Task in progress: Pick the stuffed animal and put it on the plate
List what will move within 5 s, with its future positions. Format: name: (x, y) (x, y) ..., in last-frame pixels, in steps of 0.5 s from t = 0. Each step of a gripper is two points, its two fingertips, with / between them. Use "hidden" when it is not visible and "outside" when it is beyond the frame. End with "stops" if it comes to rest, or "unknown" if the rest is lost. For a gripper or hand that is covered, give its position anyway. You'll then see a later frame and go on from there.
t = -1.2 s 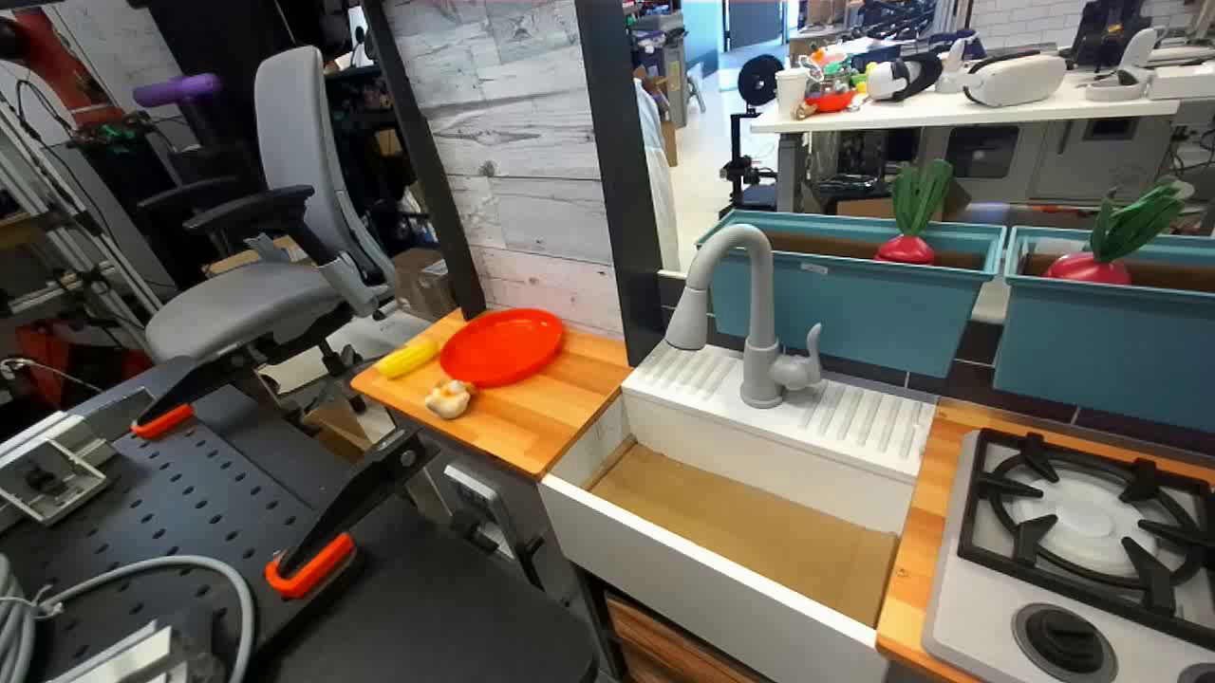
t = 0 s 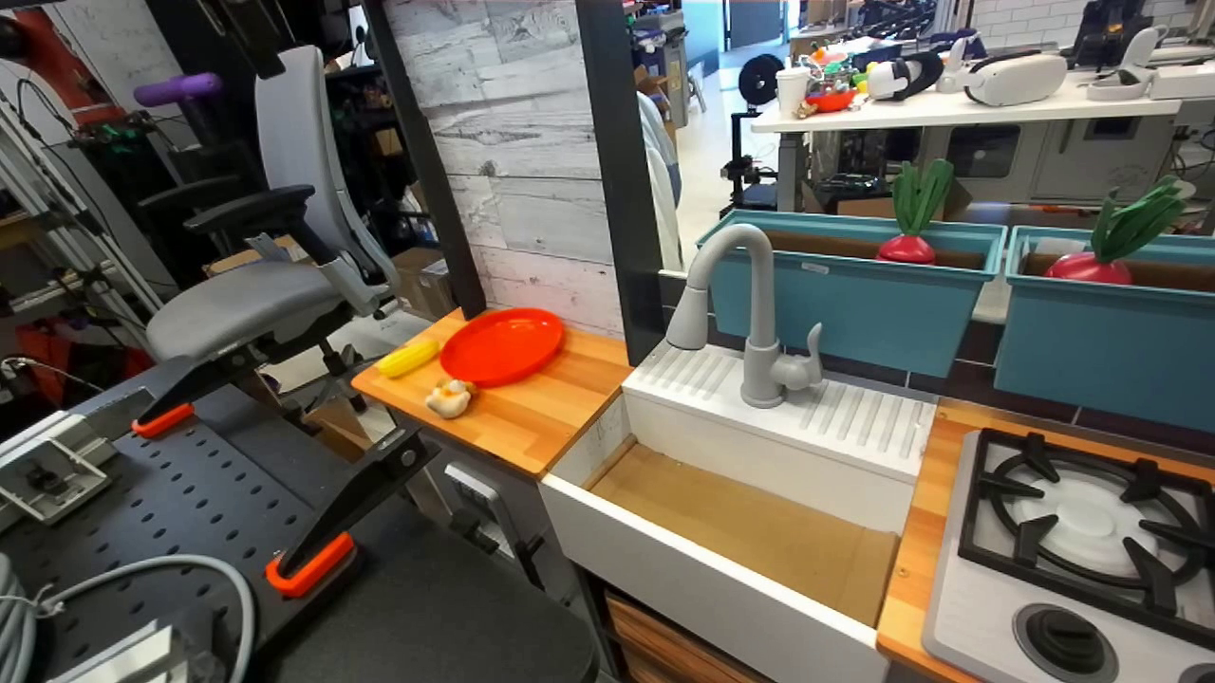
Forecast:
small beige stuffed animal: (448, 398) (448, 398) (448, 398) (448, 398) (448, 398) (448, 398) (452, 399) (456, 400) (458, 392) (451, 369) (445, 341)
gripper: (272, 43)/(278, 74) (356, 159)/(343, 164) (405, 264)/(377, 246) (407, 344)/(372, 319) (423, 396)/(389, 370) (438, 416)/(404, 392) (458, 418)/(425, 397) (459, 420)/(440, 409) (456, 414)/(452, 411) (447, 385)/(443, 383) (441, 355)/(438, 353)

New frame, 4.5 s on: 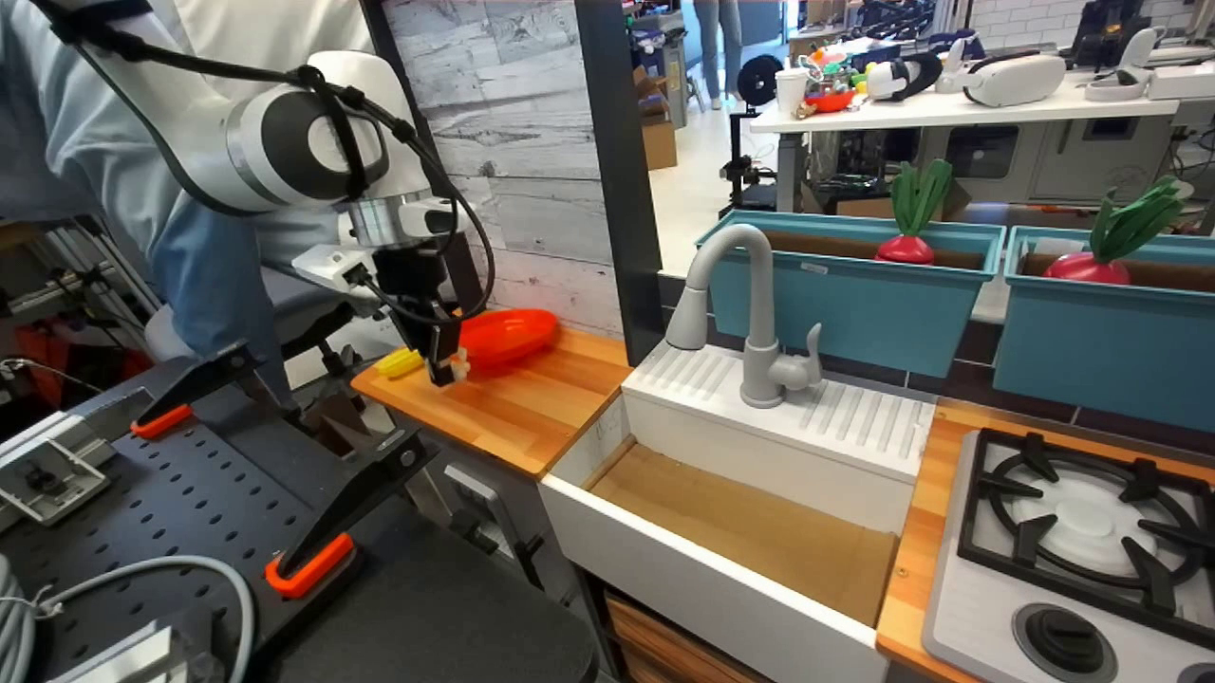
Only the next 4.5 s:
small beige stuffed animal: (450, 366) (445, 339) (441, 352) (444, 356) (462, 337) (479, 335) (482, 345) (485, 355) (477, 355) (469, 355)
gripper: (446, 382)/(443, 380) (441, 354)/(438, 353) (436, 367)/(432, 366) (438, 375)/(434, 373) (459, 353)/(455, 352) (477, 349)/(473, 348) (483, 358)/(480, 357) (492, 368)/(475, 363) (499, 347)/(466, 338) (462, 319)/(428, 311)

